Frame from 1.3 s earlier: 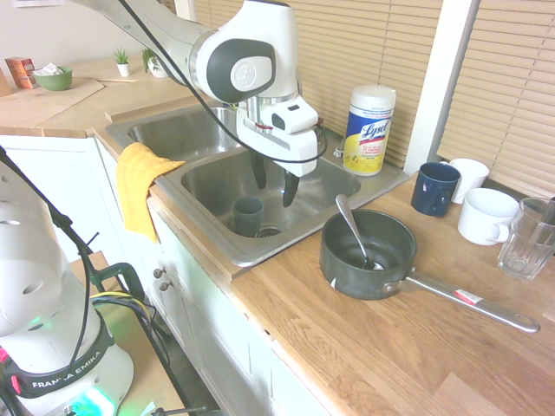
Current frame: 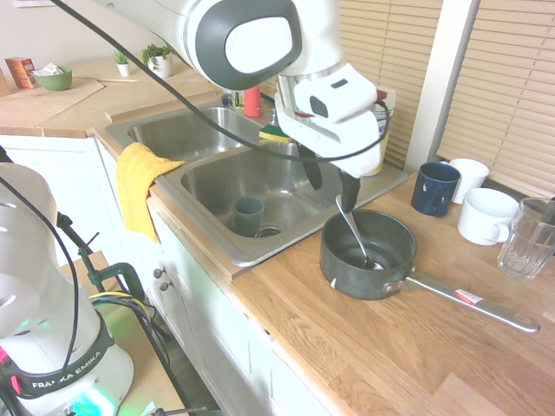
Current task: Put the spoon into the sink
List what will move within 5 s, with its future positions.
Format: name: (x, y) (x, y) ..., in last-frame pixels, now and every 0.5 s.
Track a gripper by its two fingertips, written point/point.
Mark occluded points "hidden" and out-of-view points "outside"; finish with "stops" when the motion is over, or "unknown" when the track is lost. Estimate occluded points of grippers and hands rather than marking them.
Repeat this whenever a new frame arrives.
metal spoon: (358, 234) (358, 234) (358, 234) (358, 234) (360, 234) (362, 233) (366, 233) (370, 232) (366, 230) (372, 211) (354, 187)
robot gripper: (317, 189)/(347, 212) (329, 213)/(365, 238) (350, 216)/(391, 234) (337, 215)/(379, 230) (340, 221)/(384, 234) (344, 228)/(391, 238) (350, 233)/(389, 239) (357, 233)/(378, 236) (364, 230)/(372, 231) (372, 207)/(376, 207) (353, 180)/(357, 180)

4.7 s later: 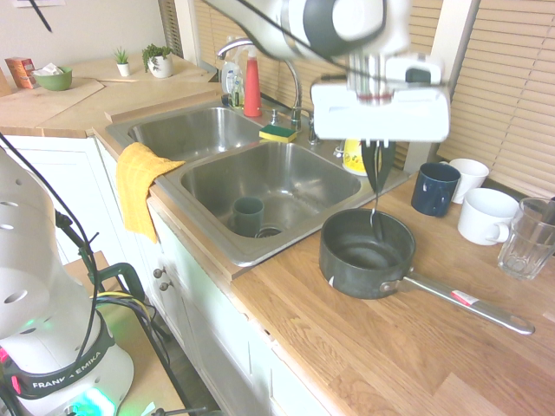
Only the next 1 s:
metal spoon: (376, 199) (335, 177) (293, 154)
robot gripper: (376, 193)/(380, 193) (333, 169)/(337, 169) (290, 145)/(294, 145)

